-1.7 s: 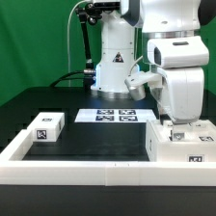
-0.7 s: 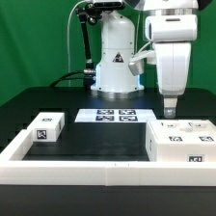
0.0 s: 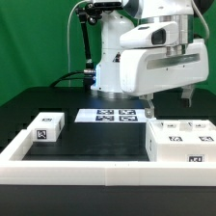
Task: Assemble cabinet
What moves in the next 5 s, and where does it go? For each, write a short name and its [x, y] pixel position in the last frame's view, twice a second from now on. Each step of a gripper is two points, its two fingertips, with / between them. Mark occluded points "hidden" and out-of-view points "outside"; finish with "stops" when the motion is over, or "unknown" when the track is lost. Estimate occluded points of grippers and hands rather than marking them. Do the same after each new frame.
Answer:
gripper: [154, 117]/[180, 109] [155, 116]/[197, 110] [162, 119]/[204, 117] [163, 120]/[204, 119] [156, 127]/[197, 126] [157, 129]/[197, 127] [159, 134]/[199, 132] [154, 135]/[194, 133] [150, 139]/[189, 138] [152, 141]/[191, 139] [152, 141]/[191, 139]

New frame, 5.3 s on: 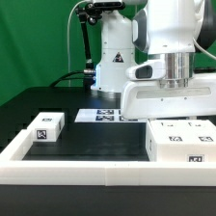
white cabinet body with doors: [185, 142] [183, 141] [184, 138] [184, 134] [184, 129] [183, 124] [182, 120] [181, 115] [181, 115] [181, 114] [178, 111]
gripper: [160, 140]/[184, 139] [167, 141]/[178, 140] [167, 135]/[178, 134] [169, 108]/[181, 108] [167, 108]/[179, 107] [169, 100]/[180, 100] [168, 98]/[179, 98] [167, 88]/[179, 88] [170, 82]/[182, 82] [170, 82]/[182, 82] [170, 79]/[181, 80]

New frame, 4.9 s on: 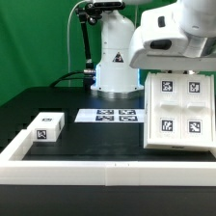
white cabinet body with doors: [179, 111] [173, 109] [172, 111] [171, 114] [170, 117] stops
gripper: [170, 79]/[181, 79] [166, 74]/[178, 74] [165, 75]/[176, 75] [163, 76]/[175, 76] [151, 77]/[186, 76] [148, 76]/[190, 76] [150, 58]/[190, 57] [148, 57]/[184, 57] [148, 61]/[183, 61] [142, 81]/[176, 81] [143, 85]/[177, 85]

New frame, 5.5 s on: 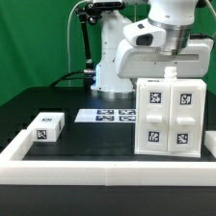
white rectangular cabinet top: [47, 126] [47, 126] [47, 126] [47, 126] [47, 126] [47, 126] [48, 126] [53, 127] [59, 124] [71, 109] [85, 90]
gripper: [139, 95]/[173, 94] [136, 96]/[171, 94] [94, 105]/[129, 101] [68, 106]/[103, 102] [31, 110]/[68, 107] [23, 114]/[61, 113] [27, 122]/[64, 122] [32, 127]/[64, 126] [39, 127]/[65, 126] [60, 101]/[86, 99] [72, 85]/[99, 82]

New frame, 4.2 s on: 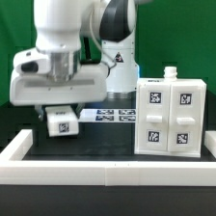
white cabinet body with doors: [170, 117] [170, 117] [170, 117] [170, 117] [170, 117] [170, 117] [171, 118] [172, 118] [171, 118] [166, 119] [162, 118]
white rectangular cabinet top: [62, 121] [76, 102] [91, 83] [129, 57] [156, 54] [159, 57] [171, 58] [175, 59] [174, 58] [169, 62] [167, 66]
gripper: [42, 125]/[67, 124] [70, 86]/[97, 83] [73, 85]/[99, 82] [103, 58]/[132, 55] [134, 55]/[163, 54] [135, 61]/[163, 59] [149, 65]/[177, 64] [153, 67]/[182, 66] [152, 65]/[182, 65] [149, 68]/[179, 68] [145, 71]/[176, 71]

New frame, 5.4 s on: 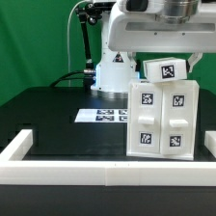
white rectangular cabinet top: [165, 70] [165, 70] [165, 70] [165, 70] [166, 70] [168, 70] [167, 70] [163, 69] [166, 69] [168, 69] [169, 70]
gripper: [140, 71]/[182, 71] [139, 70]/[183, 69] [141, 55]/[184, 52] [137, 60]/[179, 57] [136, 70]/[179, 68] [148, 71]/[178, 69] [148, 71]/[179, 70] [152, 70]/[182, 73] [160, 69]/[181, 74] [164, 68]/[181, 75] [164, 60]/[186, 67]

